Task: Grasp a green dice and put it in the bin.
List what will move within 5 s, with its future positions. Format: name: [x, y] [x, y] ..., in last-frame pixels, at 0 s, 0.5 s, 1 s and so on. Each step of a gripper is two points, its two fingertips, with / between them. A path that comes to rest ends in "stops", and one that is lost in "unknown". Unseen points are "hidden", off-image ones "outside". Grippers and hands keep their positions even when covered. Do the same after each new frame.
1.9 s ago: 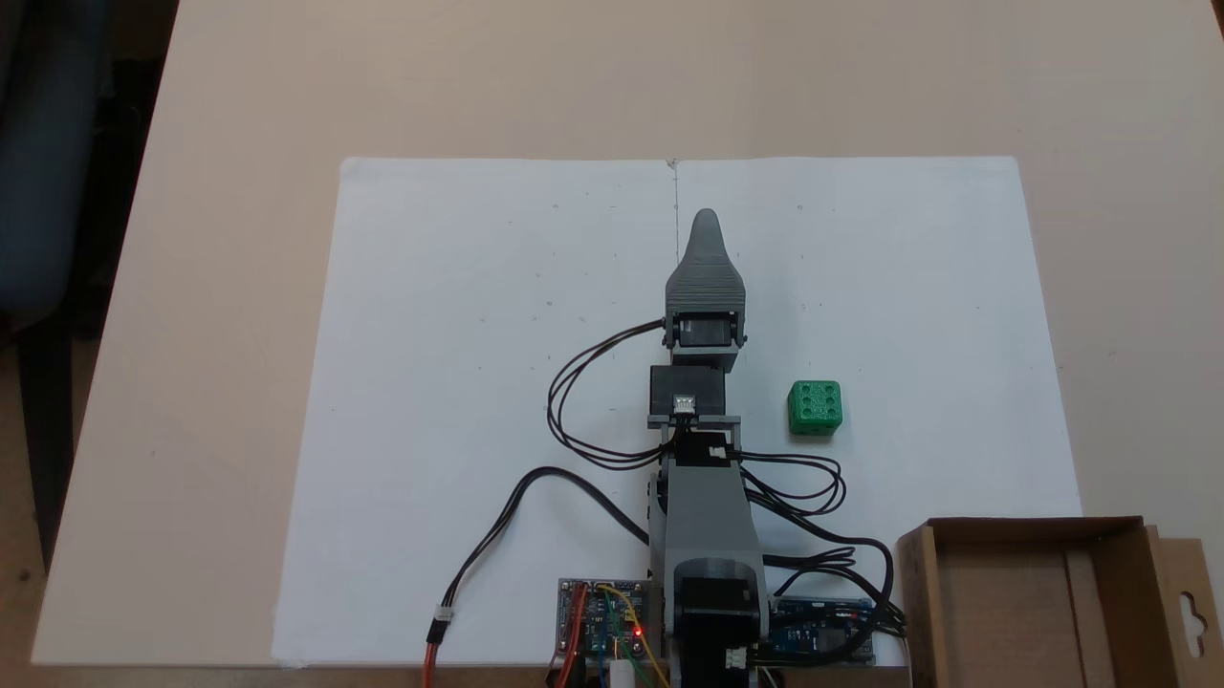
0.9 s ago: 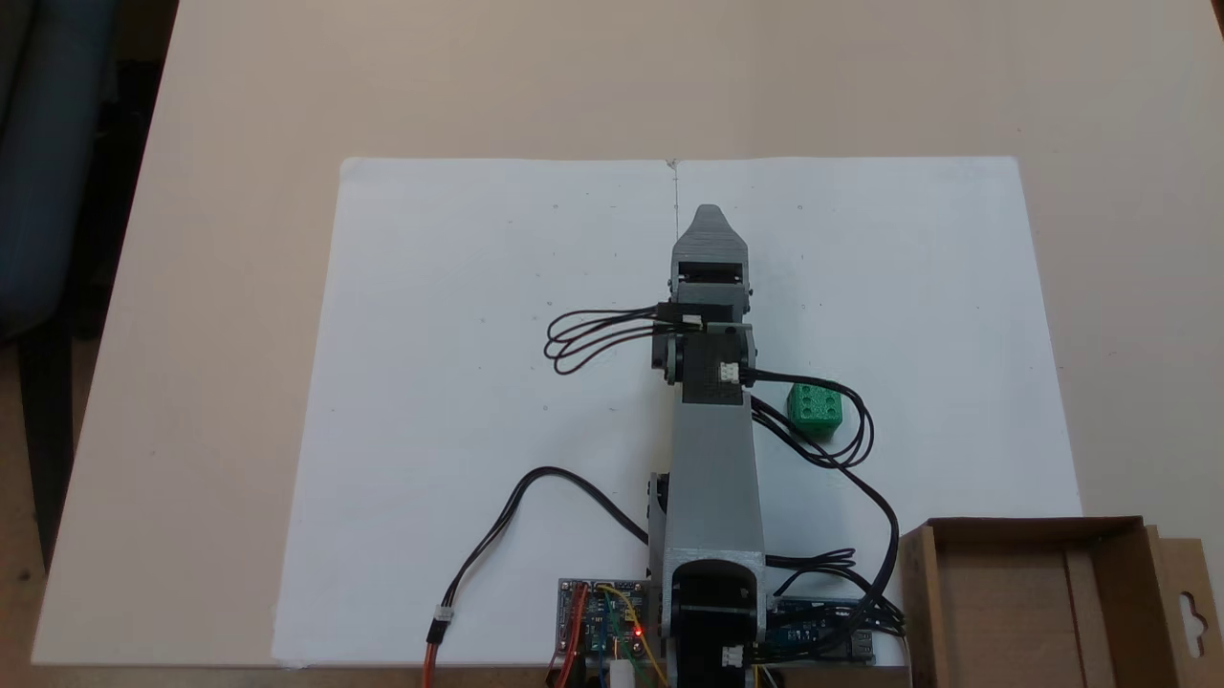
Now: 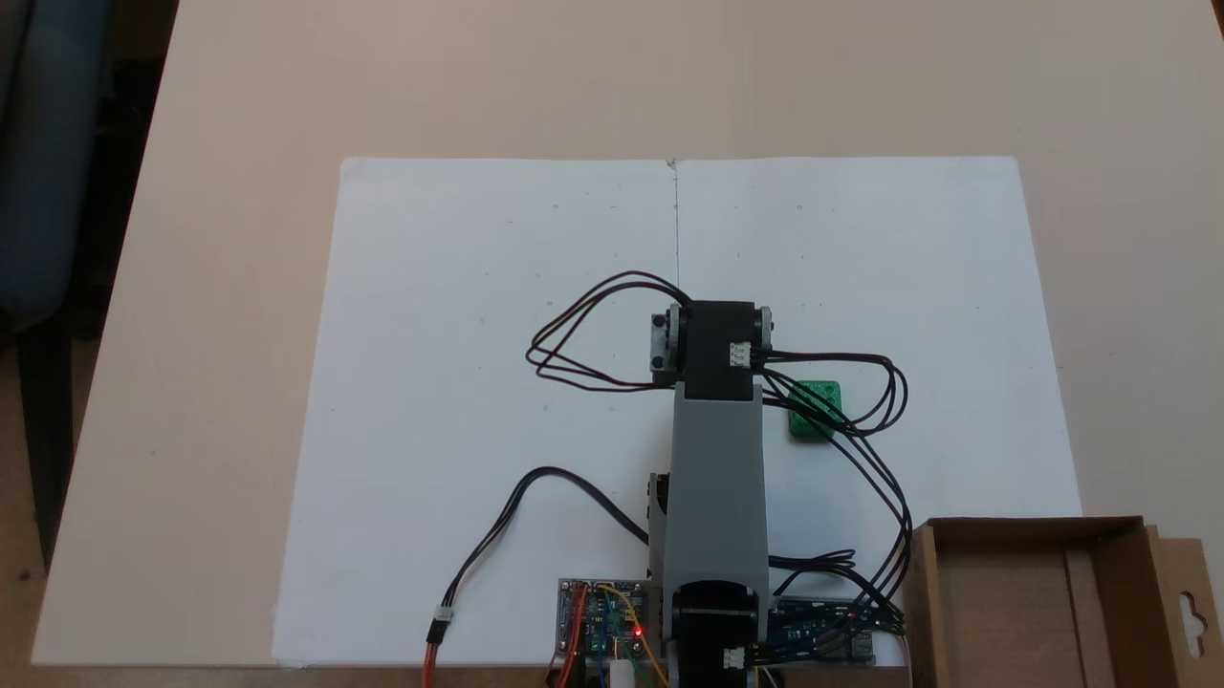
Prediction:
gripper: [684, 292]/[693, 366] [730, 269]/[732, 344] [784, 228]/[783, 301] [818, 252]/[824, 323] [842, 279]/[839, 351] [827, 315]/[827, 387] [828, 319]/[828, 390] [843, 318]/[841, 387] [833, 318]/[834, 387] [832, 321]/[833, 388] [840, 314]/[841, 381]

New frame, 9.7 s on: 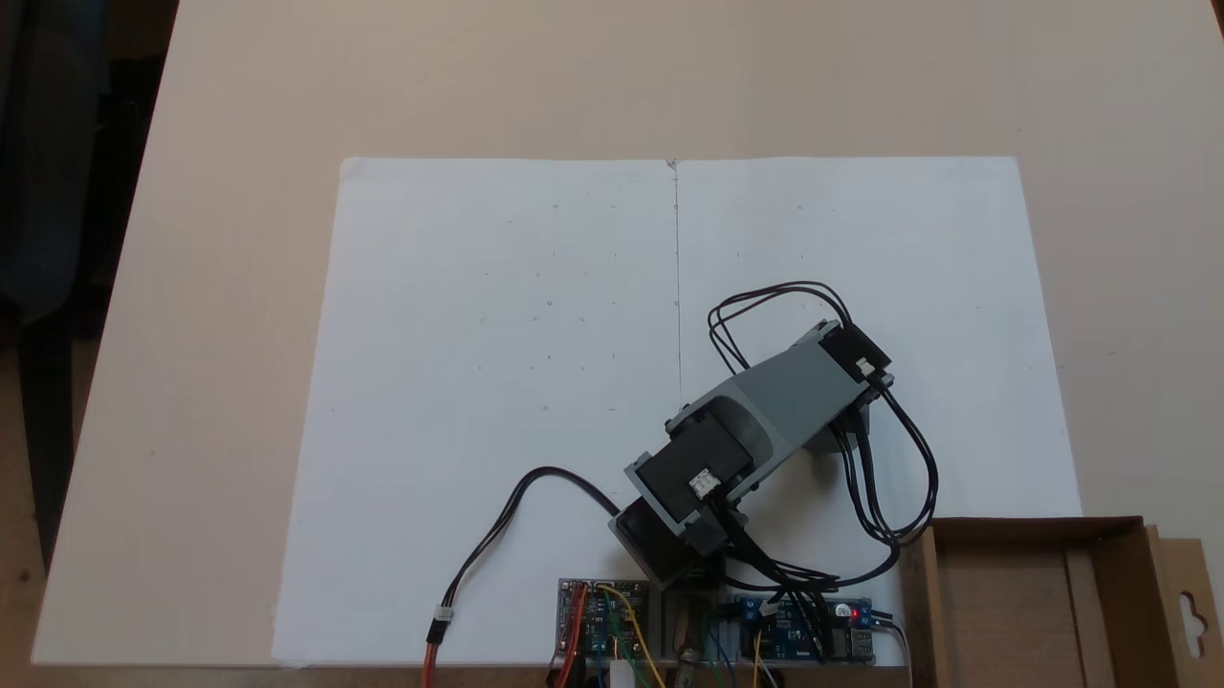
gripper: [833, 336]/[833, 390] [833, 357]/[833, 390] [844, 339]/[842, 372] [1026, 244]/[1001, 278] outside/[1197, 469] [1187, 549]/[1133, 549] [1199, 567]/[1109, 563] outside/[1140, 450] [1022, 67]/[966, 140] outside/[756, 47] [742, 10]/[728, 83]

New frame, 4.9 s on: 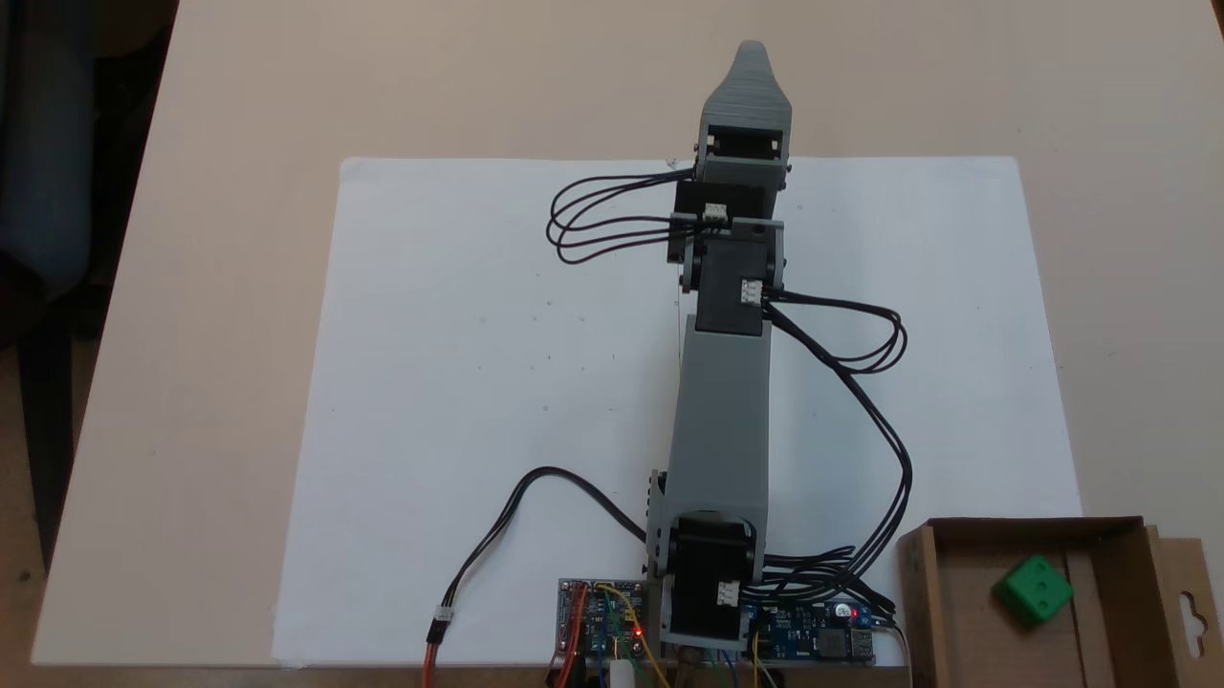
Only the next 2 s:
gripper: [742, 10]/[728, 83] [736, 40]/[722, 96] [728, 124]/[717, 164] [725, 162]/[714, 181] [721, 213]/[711, 221]

